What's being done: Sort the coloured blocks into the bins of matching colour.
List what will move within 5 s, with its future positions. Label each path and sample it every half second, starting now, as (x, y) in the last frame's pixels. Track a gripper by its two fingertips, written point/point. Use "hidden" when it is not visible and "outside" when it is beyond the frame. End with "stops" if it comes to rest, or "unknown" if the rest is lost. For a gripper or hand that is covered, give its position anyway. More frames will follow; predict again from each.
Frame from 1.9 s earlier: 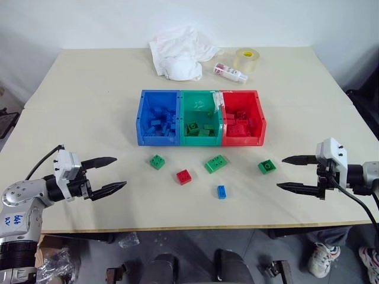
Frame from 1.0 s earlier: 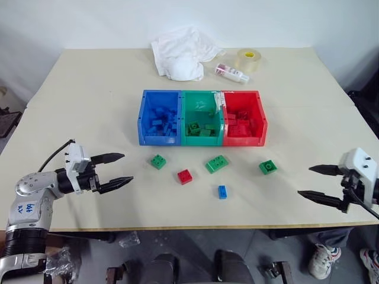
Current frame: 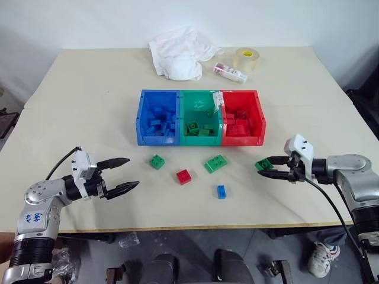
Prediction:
green square block: (264, 166) (216, 108) (202, 111) (197, 112) stops
small blue block: (221, 192) (219, 192) (219, 192) (219, 192) (221, 192) (221, 192) (211, 171) (192, 156) (173, 143) (157, 132) (158, 132)
right gripper: (266, 159)/(257, 172) (217, 103)/(208, 118) (215, 108)/(207, 130) (236, 136)/(231, 162) (236, 169)/(235, 197) (219, 180)/(221, 204) (205, 165)/(205, 179) (211, 154)/(209, 171) (222, 146)/(217, 168) (244, 150)/(239, 176) (239, 154)/(236, 180)

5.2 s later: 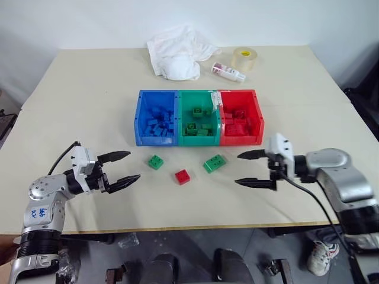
green square block: (197, 112) (197, 112) (195, 112) hidden (195, 110) (198, 110) (199, 110) (201, 110) (204, 111) (207, 110) hidden
small blue block: (158, 132) (158, 132) (156, 132) (154, 133) (156, 132) (159, 132) (160, 132) (162, 131) (165, 131) stops
long green block: (214, 164) (214, 164) (204, 167) (200, 114) (197, 120) (200, 120) (201, 120) (203, 120) (206, 119) (210, 119) hidden
red square block: (182, 177) (182, 177) (181, 177) (179, 178) (181, 177) (183, 177) (184, 177) (185, 177) (195, 169) (229, 132) (259, 125)
green square block: (155, 163) (155, 163) (153, 163) (152, 164) (153, 163) (156, 163) (157, 162) (158, 162) (161, 161) (165, 160) hidden
left gripper: (131, 153)/(141, 175) (134, 160)/(145, 183) (133, 159)/(145, 182) (139, 155)/(149, 179) (141, 152)/(151, 175) (153, 156)/(162, 180) (169, 161)/(177, 186) (184, 165)/(191, 191) (198, 163)/(202, 175) (227, 121)/(236, 135) (234, 97)/(251, 119)
right gripper: (237, 156)/(235, 181) (216, 153)/(215, 175) (211, 162)/(210, 174) (210, 113)/(206, 125) (211, 104)/(204, 130) (225, 125)/(218, 152) (237, 140)/(231, 166) (249, 155)/(243, 180) (259, 156)/(249, 181) (275, 151)/(261, 174) (272, 153)/(256, 174)

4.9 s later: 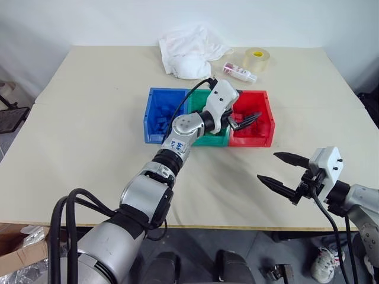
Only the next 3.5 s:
green square block: hidden (160, 161) (160, 161) (160, 161) (160, 161) (166, 159) (200, 105) (196, 117)
left gripper: (243, 92)/(261, 113) (199, 119)/(208, 143) (142, 156)/(149, 180) (129, 158)/(139, 182) (158, 156)/(166, 175) (164, 156)/(168, 166) (195, 104)/(201, 114) (187, 100)/(196, 124)
right gripper: (273, 154)/(256, 175) (266, 149)/(252, 172) (258, 145)/(247, 169) (255, 146)/(246, 169) (257, 150)/(248, 174) (261, 153)/(250, 176) (265, 153)/(253, 175) (267, 153)/(254, 176)

